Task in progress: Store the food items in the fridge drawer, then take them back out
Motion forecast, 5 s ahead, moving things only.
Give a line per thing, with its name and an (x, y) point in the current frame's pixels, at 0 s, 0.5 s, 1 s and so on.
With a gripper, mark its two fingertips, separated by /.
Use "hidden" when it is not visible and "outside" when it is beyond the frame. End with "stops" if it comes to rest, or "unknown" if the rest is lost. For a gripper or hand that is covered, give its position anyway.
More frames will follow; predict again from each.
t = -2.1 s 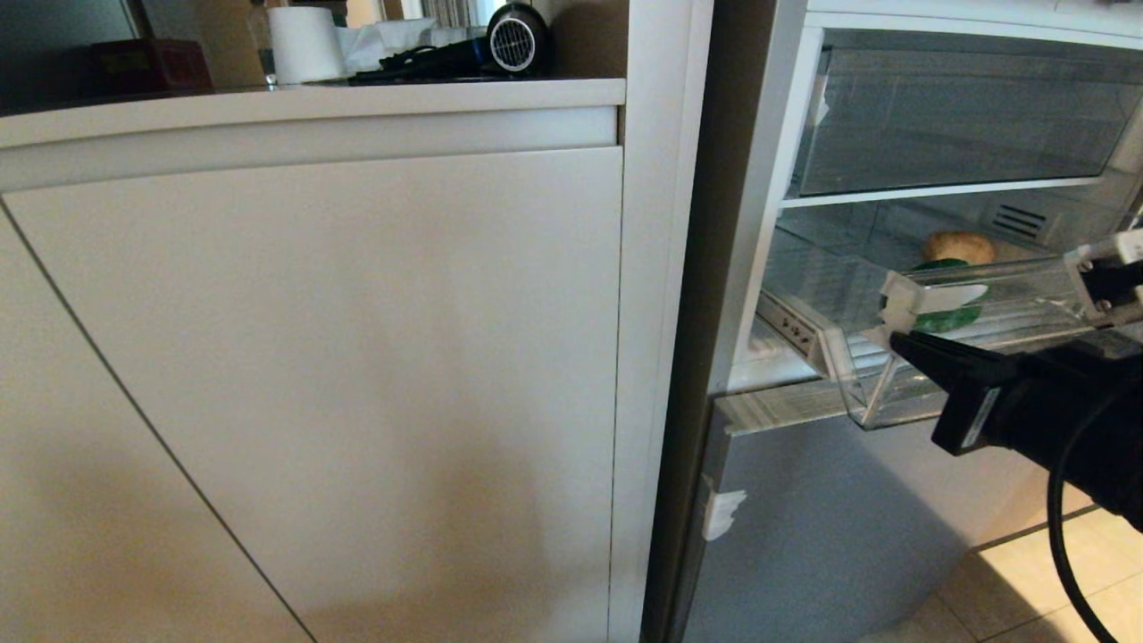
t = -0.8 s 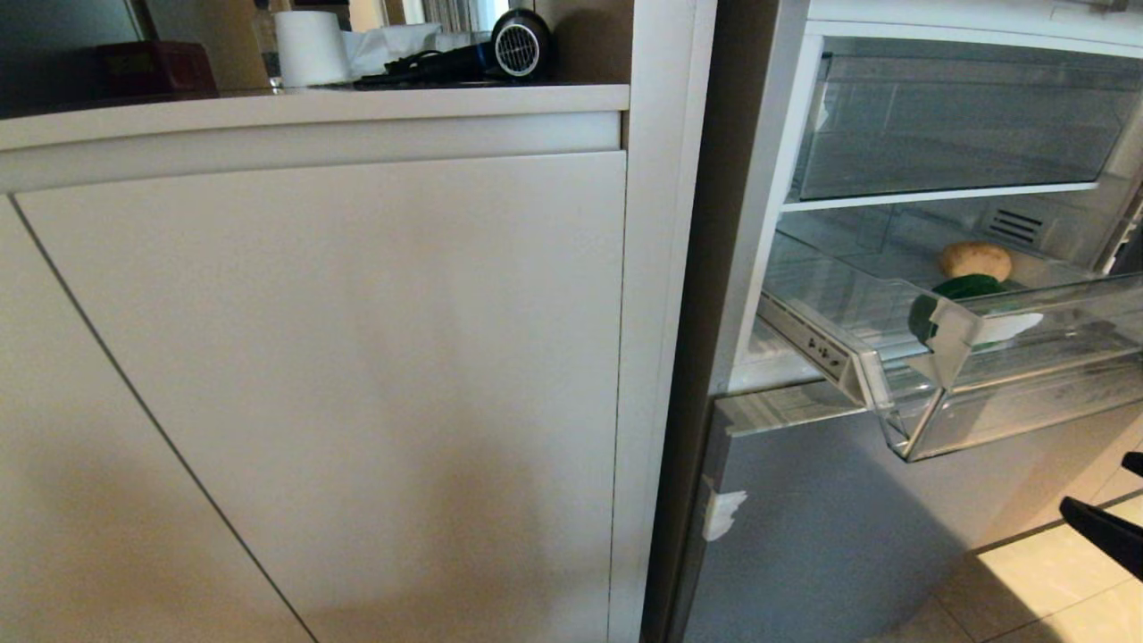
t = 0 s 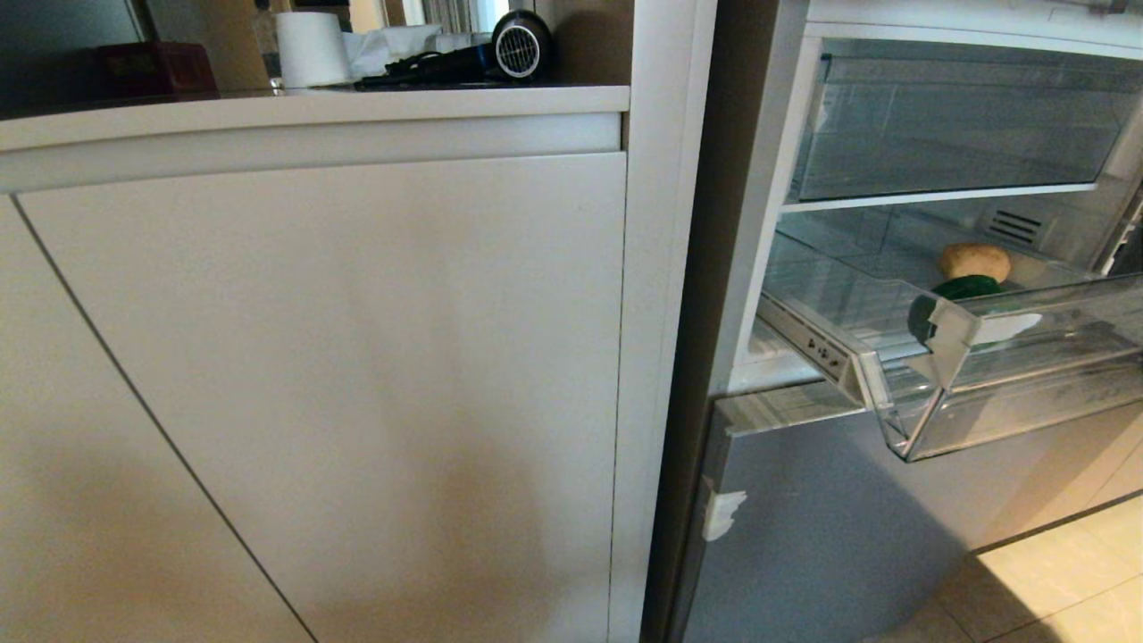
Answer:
clear plastic fridge drawer: (993, 332) (993, 332) (1001, 339) (1009, 347) (1032, 368) (1032, 368) (1032, 368) (1032, 368) (1019, 389) (986, 442) (962, 482)
green bell pepper: (959, 309) (959, 309) (972, 317) (985, 325) (1031, 347) (1031, 347) (1031, 347) (1029, 347) (1014, 370) (980, 423) (949, 470)
brown potato: (975, 263) (975, 263) (985, 266) (995, 271) (1027, 282) (1027, 282) (1027, 282) (1026, 283) (1014, 302) (990, 347) (966, 388)
black robot gripper: outside (1027, 221)/(1039, 220) (1018, 257)/(1030, 255) (1007, 296)/(1020, 293) (1077, 330)/(1089, 327) (1081, 292)/(1091, 288) (979, 254)/(988, 248) (989, 245)/(998, 238) outside outside outside

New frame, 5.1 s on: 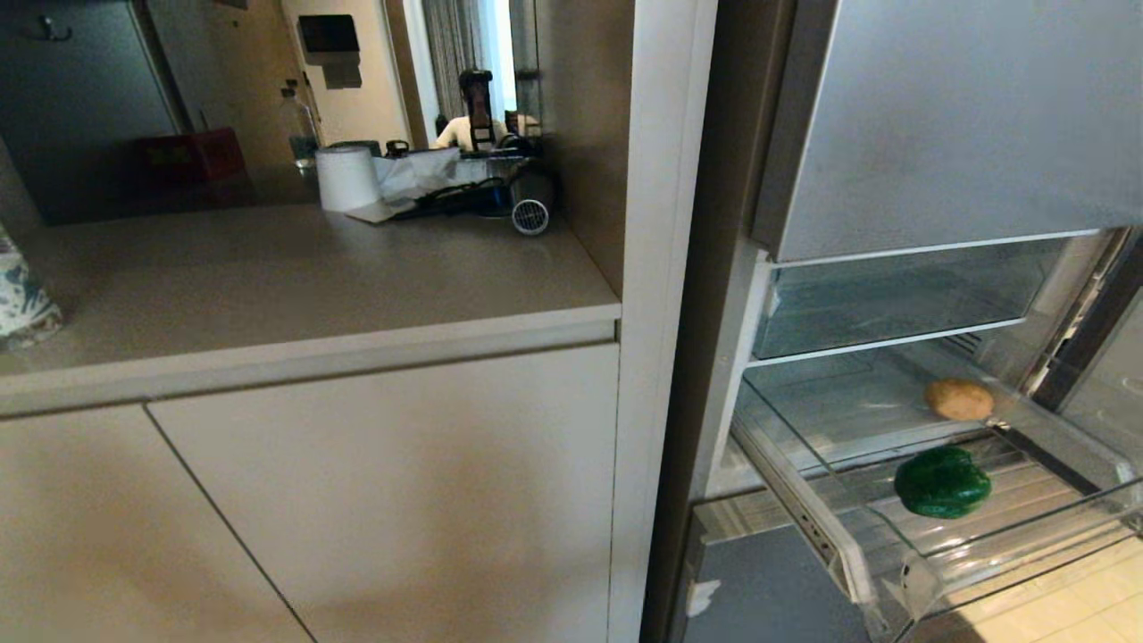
black robot gripper: outside outside (1055, 422)/(1068, 416) (970, 428)/(982, 423) (918, 442)/(943, 430) (892, 455)/(933, 437) (883, 469)/(937, 447) (873, 483)/(942, 457) (873, 488)/(943, 462) (878, 489)/(943, 464) (883, 471)/(954, 447)

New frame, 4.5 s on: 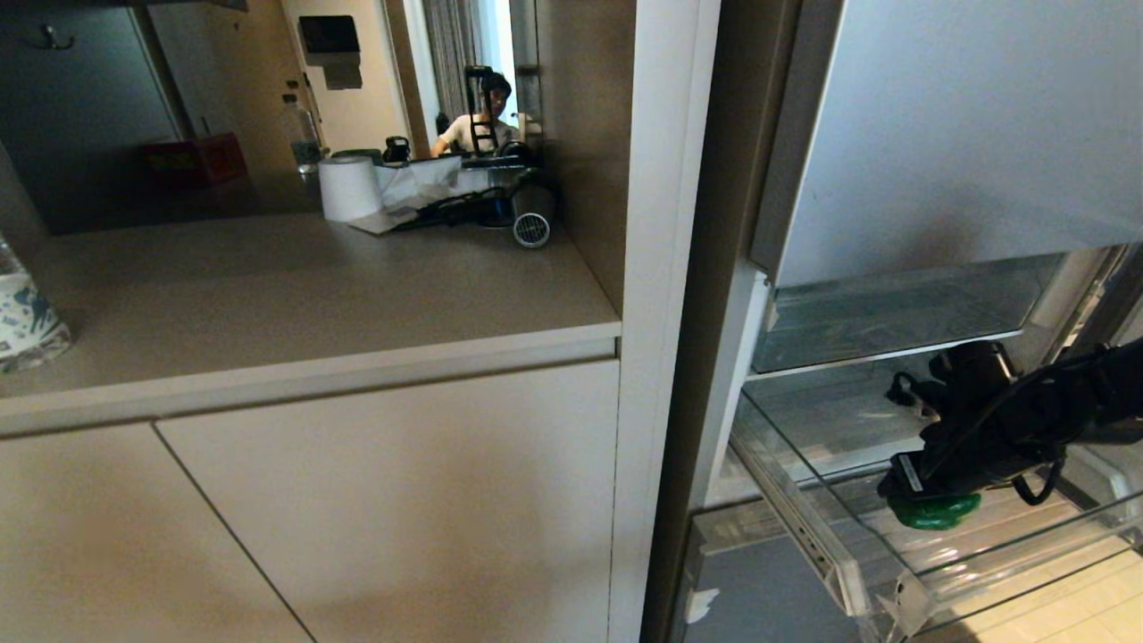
green bell pepper: (934, 495) (946, 475) (892, 464) (815, 453) (674, 382) (527, 277) (525, 259) (539, 270) (538, 278) stops
black robot gripper: (879, 489)/(943, 464) (884, 469)/(955, 446) (823, 467)/(905, 432) (737, 468)/(832, 415) (596, 395)/(696, 348) (457, 276)/(553, 251) (464, 250)/(551, 235) (484, 257)/(564, 246) (483, 266)/(565, 254) (481, 266)/(569, 253) (475, 255)/(576, 241)

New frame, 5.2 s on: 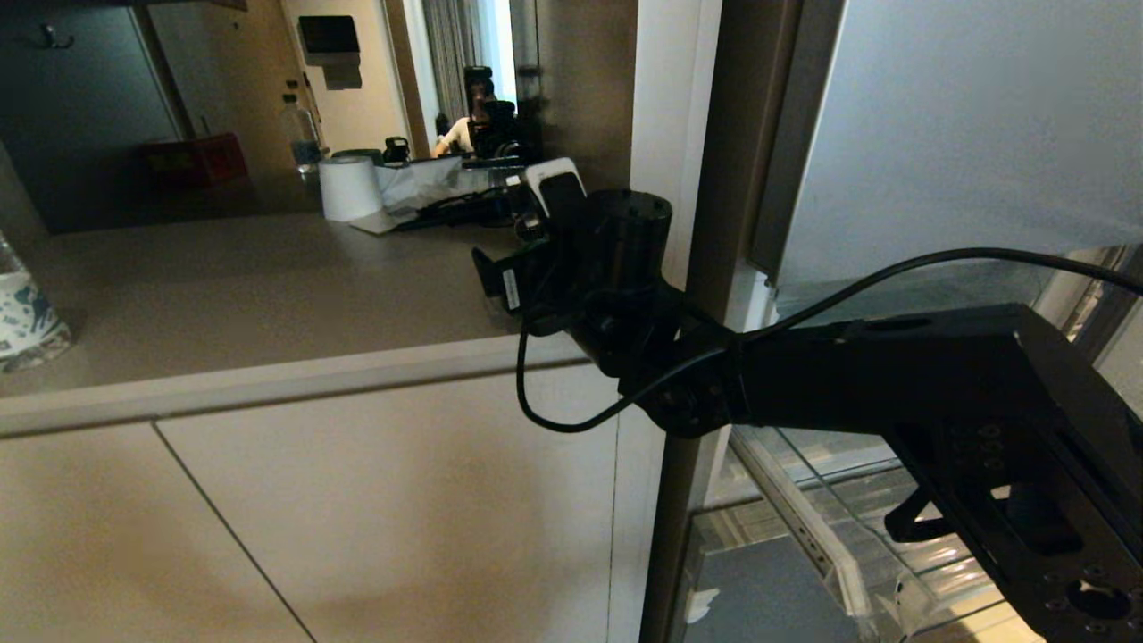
black robot gripper: (473, 250)/(579, 236) (449, 233)/(560, 222) (461, 264)/(577, 250) (656, 328)/(737, 321) (866, 397)/(907, 394) (1044, 466)/(1059, 460) (1098, 498)/(1112, 489) (1088, 504)/(1105, 491) (1089, 481)/(1106, 468) (1083, 490)/(1101, 477) (1063, 490)/(1081, 477)

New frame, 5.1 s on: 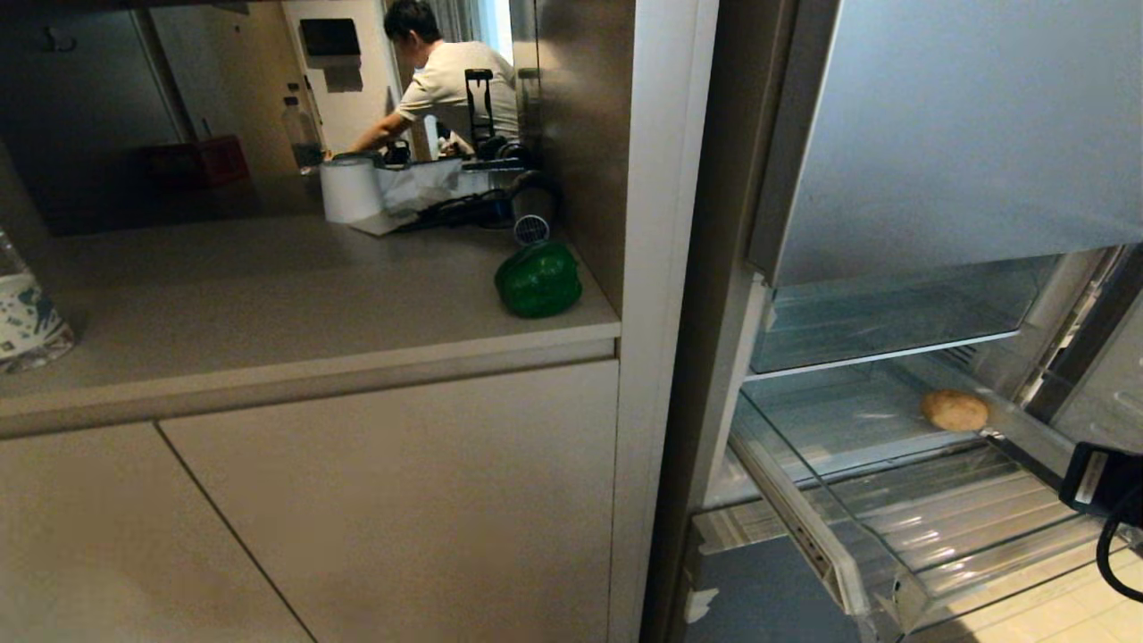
black robot gripper: (1061, 489)/(1079, 477) (1056, 474)/(1074, 461) (1053, 465)/(1071, 452) (1050, 466)/(1068, 454) (1048, 467)/(1065, 455) (1047, 465)/(1064, 452) (1048, 457)/(1066, 445) (1053, 429)/(1071, 416) (1055, 429)/(1075, 417) (1033, 428)/(1057, 414) (987, 400)/(1024, 387)

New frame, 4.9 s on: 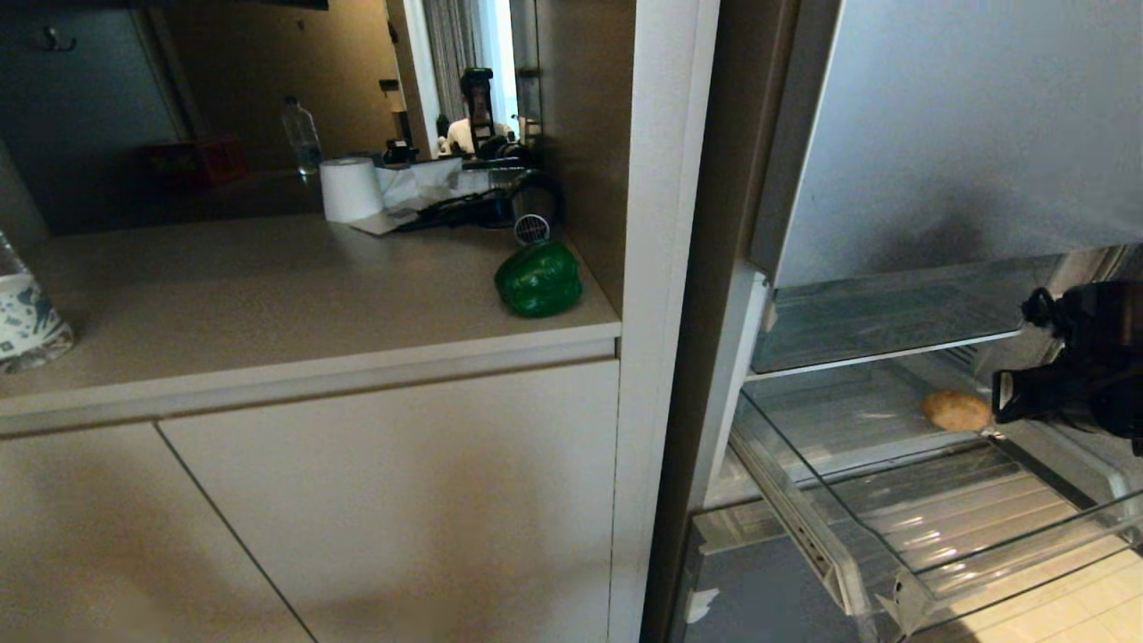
brown potato: (955, 411) (955, 411) (955, 411) (955, 411) (955, 411) (955, 411) (955, 411) (954, 411) (954, 410) (959, 409) (978, 411)
black robot gripper: (989, 400)/(1025, 388) (974, 398)/(1015, 386) (959, 397)/(1005, 384) (950, 392)/(998, 381) (928, 393)/(987, 382) (921, 396)/(983, 384) (915, 404)/(977, 389) (912, 410)/(971, 395) (915, 409)/(971, 397) (920, 411)/(977, 397) (937, 414)/(997, 398)

